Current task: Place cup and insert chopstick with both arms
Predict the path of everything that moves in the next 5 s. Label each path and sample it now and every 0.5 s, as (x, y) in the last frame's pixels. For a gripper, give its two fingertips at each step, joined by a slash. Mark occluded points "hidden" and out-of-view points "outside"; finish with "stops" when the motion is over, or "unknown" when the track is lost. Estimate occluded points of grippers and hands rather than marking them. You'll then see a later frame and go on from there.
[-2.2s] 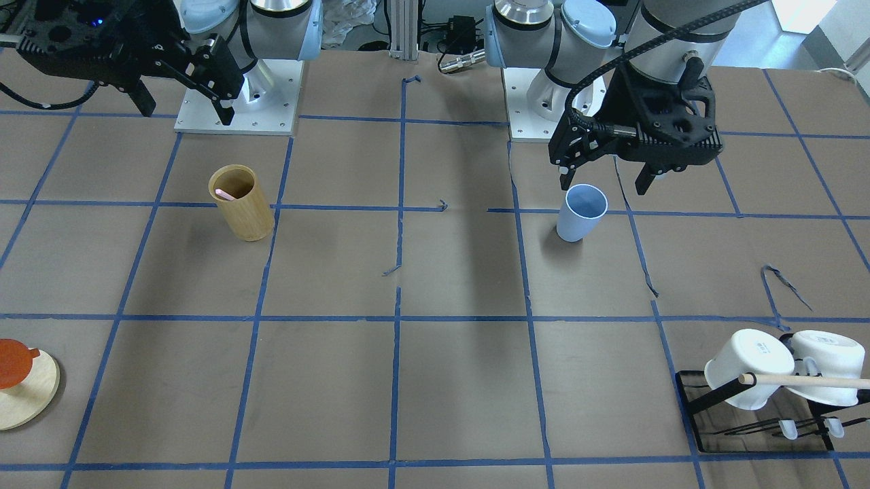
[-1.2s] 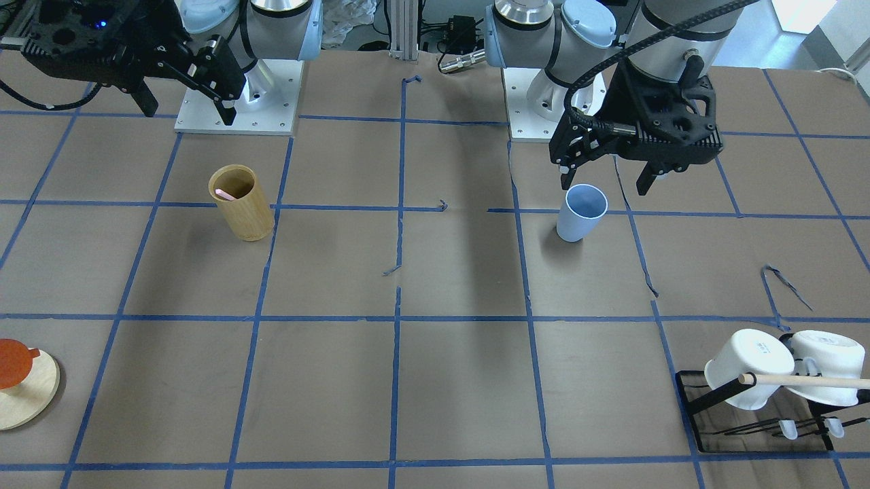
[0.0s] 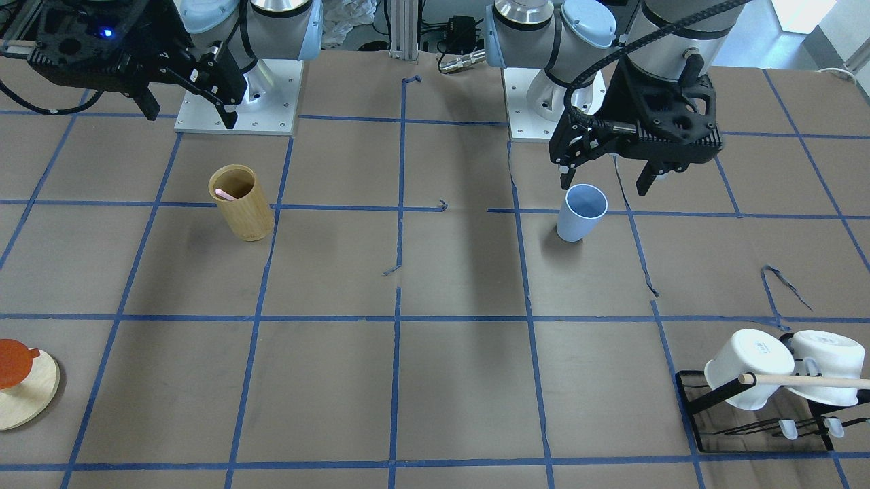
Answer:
light blue cup: (582, 213) (582, 213) (582, 213) (582, 213) (582, 213) (582, 213) (582, 213) (576, 213) (559, 212) (542, 211) (495, 214)
robot's left gripper: (636, 190)/(567, 186) (636, 189)/(567, 184) (663, 190)/(600, 182) (659, 201)/(608, 196) (636, 201)/(591, 195) (628, 203)/(585, 196) (630, 204)/(589, 197) (619, 209)/(582, 203) (601, 211)/(587, 209) (583, 210)/(580, 210) (515, 202)/(513, 202)
robot's right gripper: (230, 124)/(159, 116) (231, 126)/(160, 118) (221, 144)/(151, 134) (226, 183)/(158, 179) (242, 195)/(184, 191) (242, 195)/(205, 192) (239, 190)/(210, 188) (233, 195)/(215, 193) (231, 198)/(214, 196) (226, 196)/(220, 196) (218, 188)/(212, 187)

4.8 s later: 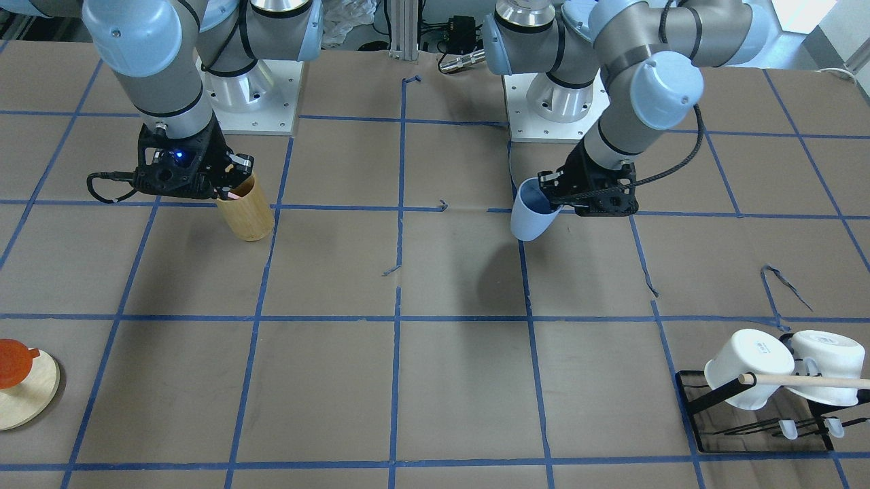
light blue cup: (533, 211) (460, 219) (430, 234) (411, 242) stops
pink chopstick: (238, 208) (236, 189) (211, 178) (205, 178) (228, 196) (255, 205) (291, 201) (326, 197) (354, 197) (373, 200) (393, 203)
robot's left gripper: (554, 205)/(552, 205) (478, 210)/(476, 210) (438, 229)/(436, 229) (429, 232)/(426, 232) (426, 229)/(423, 229) (429, 226)/(422, 227) (453, 222)/(412, 229) (551, 218)/(496, 217) (618, 200)/(556, 196) (628, 194)/(562, 189) (626, 195)/(560, 189)
robot's right gripper: (224, 194)/(218, 194) (211, 180)/(205, 179) (187, 165)/(180, 164) (168, 161)/(160, 160) (185, 179)/(177, 178) (224, 187)/(217, 186) (236, 190)/(229, 189) (285, 177)/(278, 176) (360, 158)/(354, 158) (395, 165)/(389, 164) (394, 173)/(389, 172)

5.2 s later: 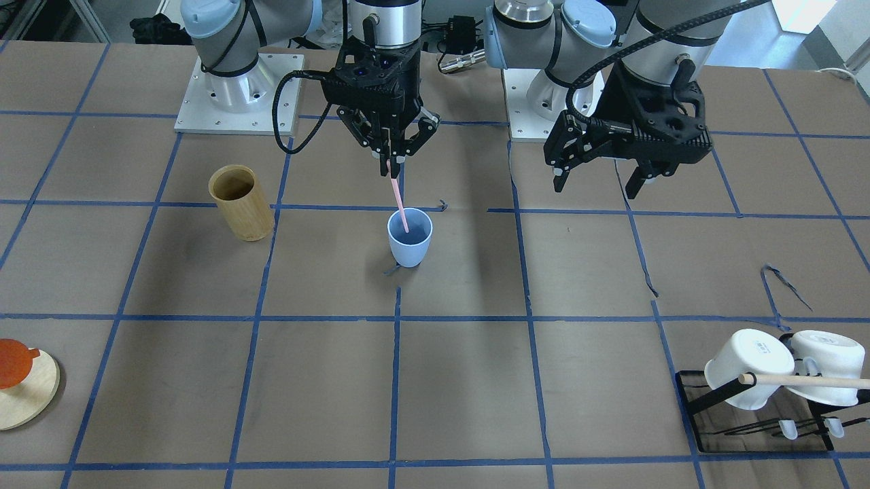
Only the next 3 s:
pink chopstick: (401, 204) (403, 238) stops
robot's left gripper: (625, 195)/(560, 189) (618, 193)/(553, 187) (615, 190)/(550, 185) (621, 178)/(557, 178) stops
robot's right gripper: (393, 174)/(386, 173) (407, 173)/(357, 163) (353, 168)/(286, 153) (266, 171)/(193, 157) (241, 158)/(167, 153) (226, 137)/(153, 135) (222, 128)/(150, 128)

